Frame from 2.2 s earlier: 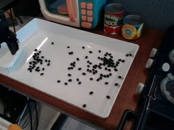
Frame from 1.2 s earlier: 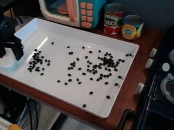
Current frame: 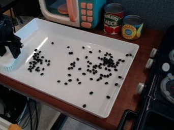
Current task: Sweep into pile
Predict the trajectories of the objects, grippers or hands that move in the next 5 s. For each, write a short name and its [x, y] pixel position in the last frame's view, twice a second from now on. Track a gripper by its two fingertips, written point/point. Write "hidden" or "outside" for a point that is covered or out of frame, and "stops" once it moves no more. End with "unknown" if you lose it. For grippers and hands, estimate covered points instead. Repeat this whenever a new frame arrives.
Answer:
white scrub brush: [10, 57] [10, 57] [11, 58] [18, 62] [27, 65] [42, 67] [57, 69] [71, 68] [84, 65] [100, 65] [99, 60]
white plastic tray: [69, 65] [69, 65] [69, 65] [74, 67] [76, 68] [76, 68] [76, 68] [77, 67] [79, 67] stops
black beans: [85, 66] [85, 66] [85, 66] [92, 68] [94, 68] [96, 69] [99, 70] [103, 70] [108, 70] [113, 70] [115, 71]
black robot gripper: [1, 56]/[16, 58] [2, 57]/[17, 59] [4, 57]/[18, 59] [12, 62]/[27, 64] [20, 64]/[35, 65] [34, 65]/[50, 67] [49, 67]/[66, 68] [63, 67]/[80, 67] [76, 65]/[93, 64] [91, 65]/[108, 64] [90, 60]/[108, 58]

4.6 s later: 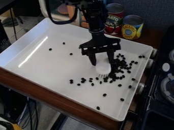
white scrub brush: [103, 65] [98, 59] [94, 53] [65, 58] [49, 67] [60, 80] [70, 78] [83, 74] [98, 71] [111, 72] [81, 51]
black beans: [114, 71] [115, 71] [116, 71] [116, 71] [116, 71] [116, 71] [116, 71] [117, 71] [118, 71] stops
black robot gripper: [94, 65]/[111, 64] [89, 59]/[107, 57] [84, 53]/[103, 50] [56, 58]/[73, 56] [39, 66]/[57, 64] [52, 79]/[69, 77] [62, 77]/[79, 75] [74, 75]/[91, 71] [89, 72]/[106, 68] [101, 73]/[119, 68] [72, 51]/[90, 47]

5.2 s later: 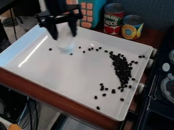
white scrub brush: [66, 41] [36, 39] [35, 41] [43, 46] [62, 51] [74, 52] [84, 53] [94, 53] [102, 55] [107, 57] [104, 53]
black robot gripper: [56, 40]/[74, 37] [28, 38]/[44, 39] [28, 39]/[43, 41] [37, 43]/[51, 47] [55, 48]/[70, 50] [67, 49]/[82, 51] [77, 50]/[92, 52] [87, 51]/[103, 53] [95, 53]/[111, 55] [100, 55]/[116, 58] [95, 50]/[113, 52]

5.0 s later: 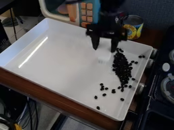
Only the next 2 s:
white scrub brush: [104, 53] [103, 64] [104, 87] [103, 97] [103, 95]
black robot gripper: [95, 50]/[113, 52] [94, 63]/[111, 62] [94, 86]/[110, 82] [92, 96]/[109, 90] [94, 94]/[111, 91]

